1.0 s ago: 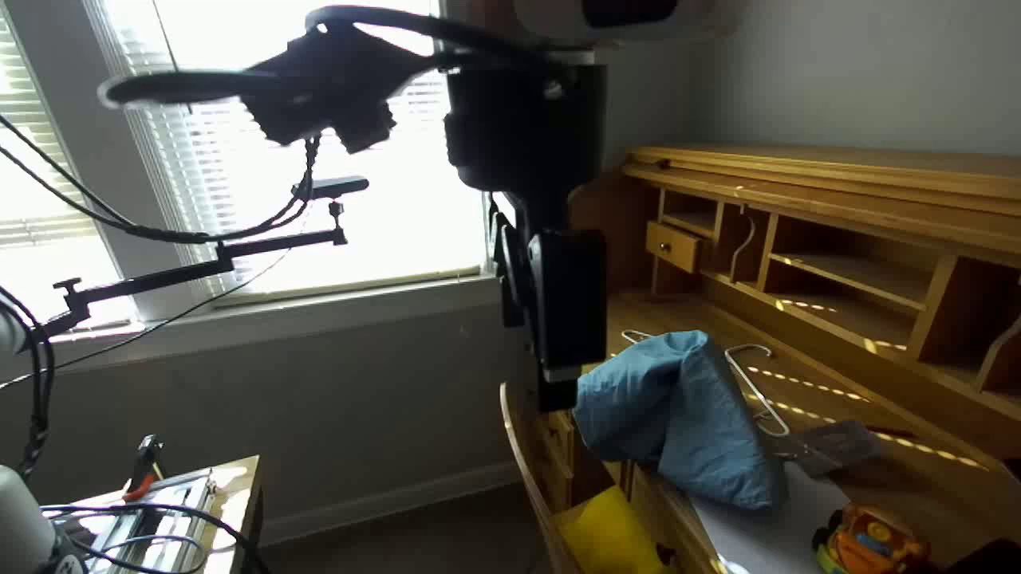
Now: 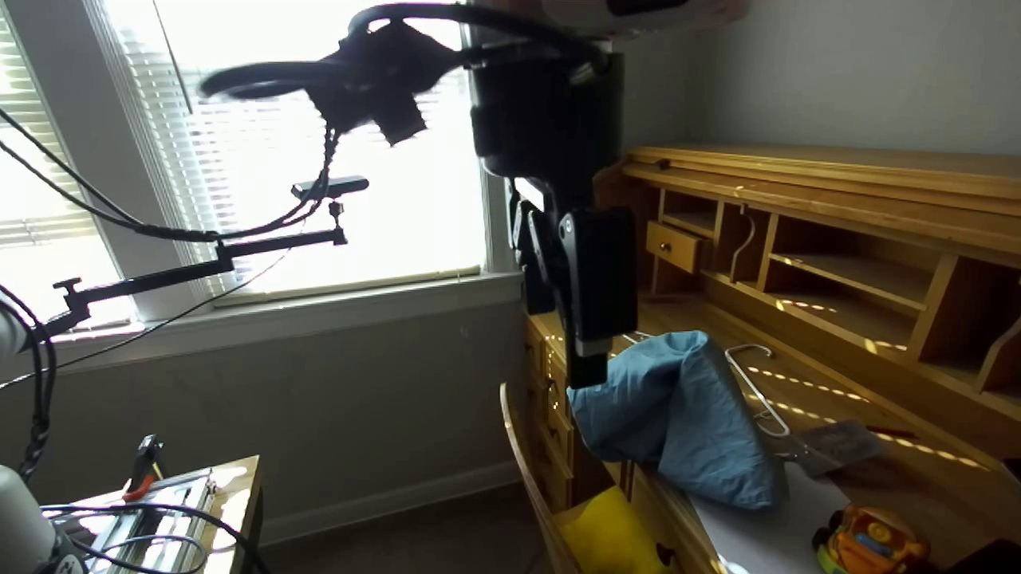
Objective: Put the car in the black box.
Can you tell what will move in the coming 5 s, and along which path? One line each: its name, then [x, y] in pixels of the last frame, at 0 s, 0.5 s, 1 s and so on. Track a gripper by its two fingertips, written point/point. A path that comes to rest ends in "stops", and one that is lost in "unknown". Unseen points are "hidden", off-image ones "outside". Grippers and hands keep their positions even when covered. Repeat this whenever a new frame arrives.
gripper: [589, 385]/[547, 318] [755, 382]/[679, 328] [814, 435]/[744, 379] [825, 426]/[752, 371] [896, 501]/[794, 448] [922, 532]/[814, 480] [916, 536]/[811, 484] outside/[803, 524] outside/[817, 527] [906, 564]/[815, 520] outside/[830, 537]

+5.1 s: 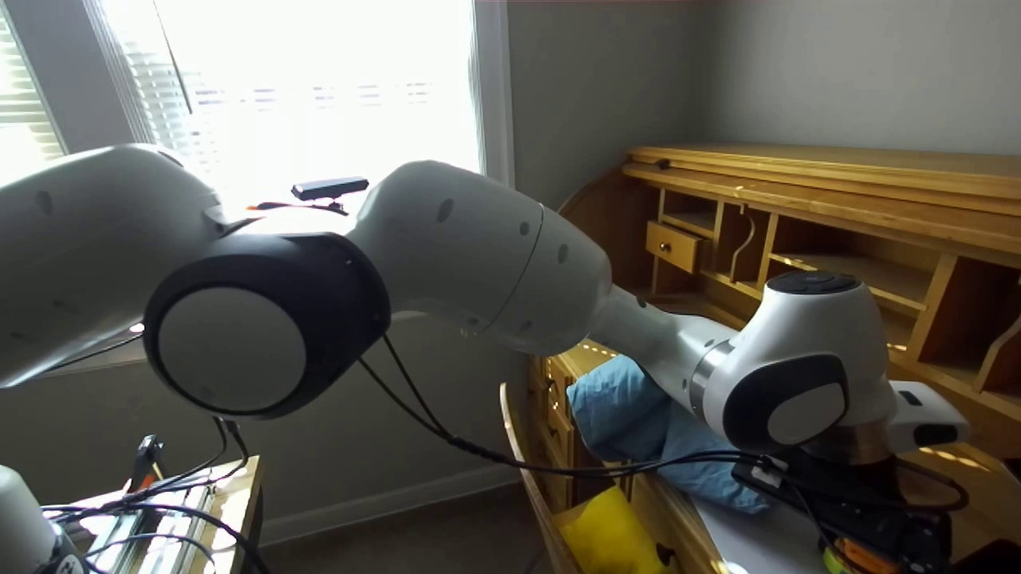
orange toy car: [873, 553] [875, 547] [891, 532] [926, 517] [997, 544] hidden hidden [989, 571] stops
gripper: outside/[834, 538] [910, 572]/[843, 538] [925, 543]/[857, 512] [966, 523]/[894, 487] outside/[994, 526] outside outside/[965, 565] [924, 553]/[847, 493] [804, 522]/[735, 473] [736, 511]/[675, 463] [689, 505]/[631, 461]

